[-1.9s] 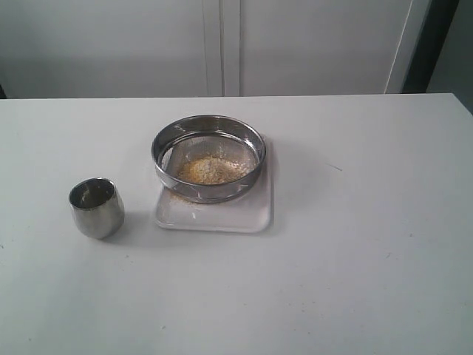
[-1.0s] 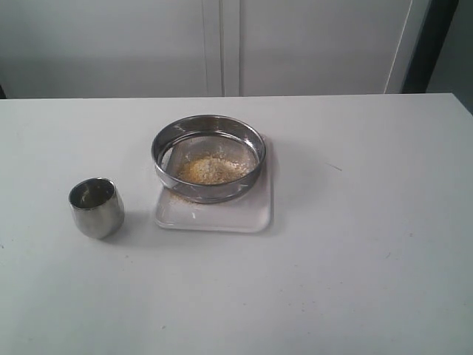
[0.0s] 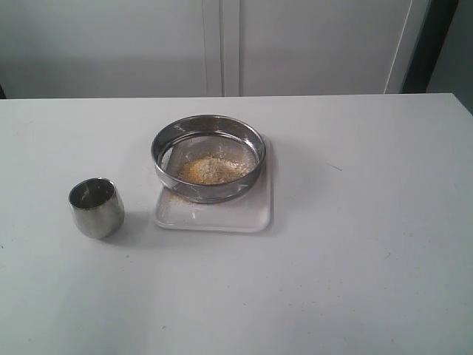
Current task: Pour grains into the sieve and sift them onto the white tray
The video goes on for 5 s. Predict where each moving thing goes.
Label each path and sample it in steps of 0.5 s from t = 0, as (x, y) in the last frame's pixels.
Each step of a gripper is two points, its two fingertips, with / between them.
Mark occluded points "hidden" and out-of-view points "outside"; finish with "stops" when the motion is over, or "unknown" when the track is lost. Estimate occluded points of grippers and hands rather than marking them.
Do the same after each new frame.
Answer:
robot's right gripper: outside outside outside (418, 66)/(418, 66) (375, 132)/(375, 132) (268, 140)/(283, 133) (252, 131)/(276, 125) (241, 131)/(264, 126) (244, 134)/(266, 128) (245, 142)/(265, 137) (252, 148)/(259, 146)

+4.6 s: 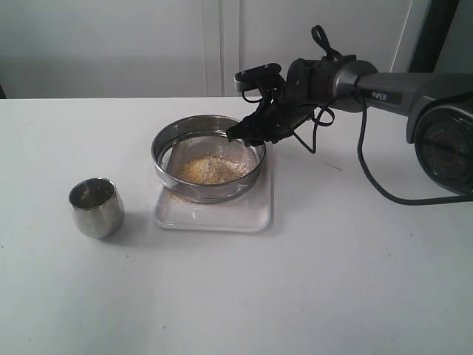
round metal sieve: (209, 158) (212, 154) (214, 150) (216, 148) (220, 149) (223, 149) (226, 145) (229, 141) (225, 140) (221, 136) (221, 136)
robot's right gripper: (245, 142)/(265, 137) (254, 147)/(257, 146) (254, 141)/(257, 140) (263, 135)/(265, 135) (267, 136)/(270, 136) (268, 134)/(271, 134) (265, 133)/(268, 133) (270, 126)/(272, 125) (269, 124)/(272, 124) (266, 121)/(268, 120) (267, 117)/(269, 117)

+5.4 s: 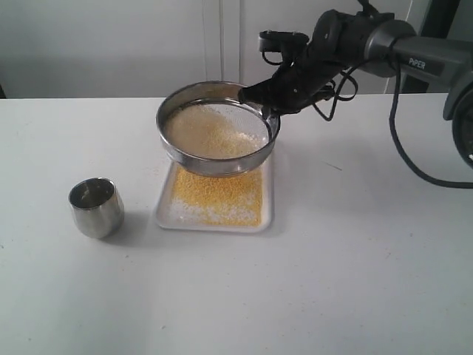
round metal sieve: (218, 129) (239, 135) (232, 145) (220, 152) (215, 150) (229, 145) (236, 136) (235, 131) (232, 134) (226, 143) (226, 155)
robot's right gripper: (265, 115)/(267, 115) (283, 122)/(285, 122) (273, 129)/(276, 129) (262, 122)/(265, 121) (256, 133)/(259, 133) (267, 137)/(270, 136) (276, 130)/(278, 130) (278, 122)/(280, 121) (270, 115)/(272, 115) (269, 124)/(272, 123) (262, 118)/(264, 117)

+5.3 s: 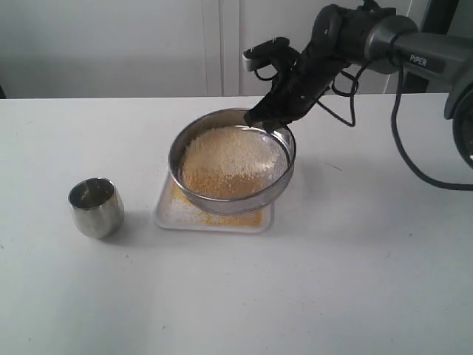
round metal sieve: (232, 161) (232, 152) (230, 152) (226, 149) (223, 149) (219, 146) (219, 140) (225, 149) (224, 142) (218, 140) (219, 133)
robot's right gripper: (270, 128)/(273, 127) (264, 125)/(267, 124) (256, 119)/(258, 118) (276, 124)/(278, 123) (258, 117)/(261, 117) (259, 120)/(262, 120) (263, 120)/(266, 119) (259, 121)/(262, 121) (264, 123)/(267, 123) (263, 124)/(266, 124) (258, 127)/(261, 127)

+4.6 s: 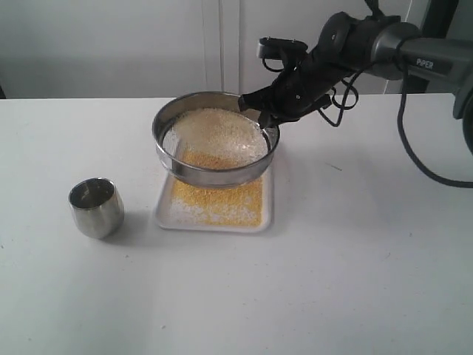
round metal sieve: (216, 140) (220, 132) (217, 139) (239, 148) (253, 169) (287, 157) (329, 153) (336, 155) (336, 162) (336, 171) (336, 176)
robot's right gripper: (260, 125)/(263, 124) (262, 125)/(265, 125) (263, 125)/(265, 125) (284, 123)/(287, 122) (292, 130)/(295, 129) (335, 130)/(338, 130) (377, 130)/(381, 130) (374, 122)/(376, 121) (372, 135)/(374, 135) (373, 150)/(375, 150) (379, 160)/(382, 159)

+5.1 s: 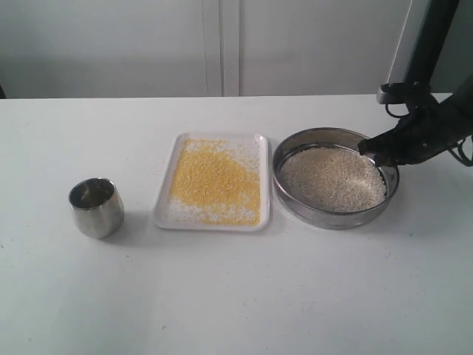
robot's right gripper: (379, 162)/(381, 162) (379, 162)/(389, 161) (376, 152)/(397, 151) (400, 131)/(400, 131) (422, 126)/(422, 126) (466, 85)/(466, 85) outside outside outside outside outside

